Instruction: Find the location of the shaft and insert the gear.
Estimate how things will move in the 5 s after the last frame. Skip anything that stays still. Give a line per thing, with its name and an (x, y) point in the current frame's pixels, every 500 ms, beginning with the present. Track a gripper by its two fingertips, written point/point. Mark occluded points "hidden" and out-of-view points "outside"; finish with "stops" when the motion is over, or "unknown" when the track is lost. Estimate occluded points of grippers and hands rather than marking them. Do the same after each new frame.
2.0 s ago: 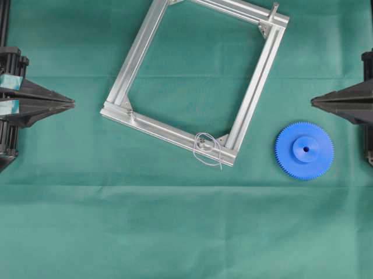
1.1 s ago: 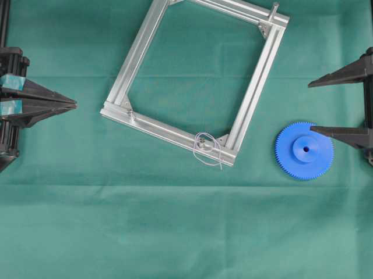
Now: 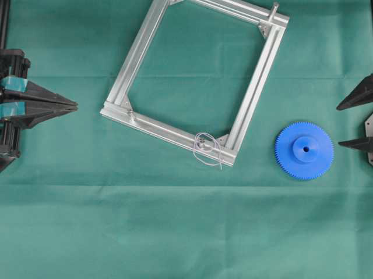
robot's right gripper: (337, 149)/(338, 108) (326, 158)/(329, 120) (316, 165)/(319, 129) (307, 167)/(312, 132) (304, 166)/(310, 133) (299, 168)/(306, 134) (298, 168)/(306, 135) (302, 169)/(310, 136) (303, 169)/(313, 136) (305, 165)/(313, 139) (304, 164)/(312, 139)

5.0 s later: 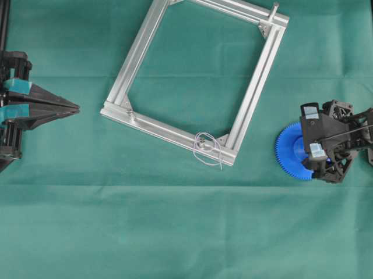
blue plastic gear: (304, 151) (295, 147) (286, 144) (276, 140) (232, 142) (219, 142) (211, 145) (209, 144) (207, 144) (204, 139) (202, 131)
robot's right gripper: (304, 164)/(312, 139) (303, 156)/(312, 128) (296, 147)/(306, 118) (271, 154)/(281, 125) (224, 158)/(235, 128) (210, 158)/(222, 128) (204, 161)/(214, 131) (203, 159)/(213, 129) (202, 158)/(212, 129) (196, 159)/(205, 129) (193, 150)/(203, 120)

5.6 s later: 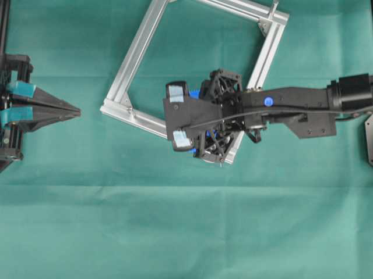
blue plastic gear: (199, 121) (199, 129) (200, 138) (200, 146) (203, 139) stops
robot's right gripper: (191, 135)/(202, 106) (191, 143)/(201, 114) (195, 161)/(203, 131) (196, 163)/(204, 133) (200, 153)/(209, 123) (197, 148)/(206, 119) (197, 148)/(206, 119) (197, 151)/(207, 122) (197, 152)/(207, 123) (197, 152)/(210, 125) (197, 154)/(210, 127)

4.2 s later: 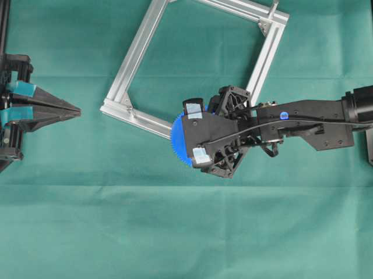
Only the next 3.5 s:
robot's right gripper: (197, 152)/(208, 124) (197, 152)/(210, 125) (195, 155)/(208, 129) (192, 157)/(204, 131) (193, 157)/(205, 131) (189, 154)/(204, 119) (195, 137)/(211, 100) (211, 137)/(225, 99)

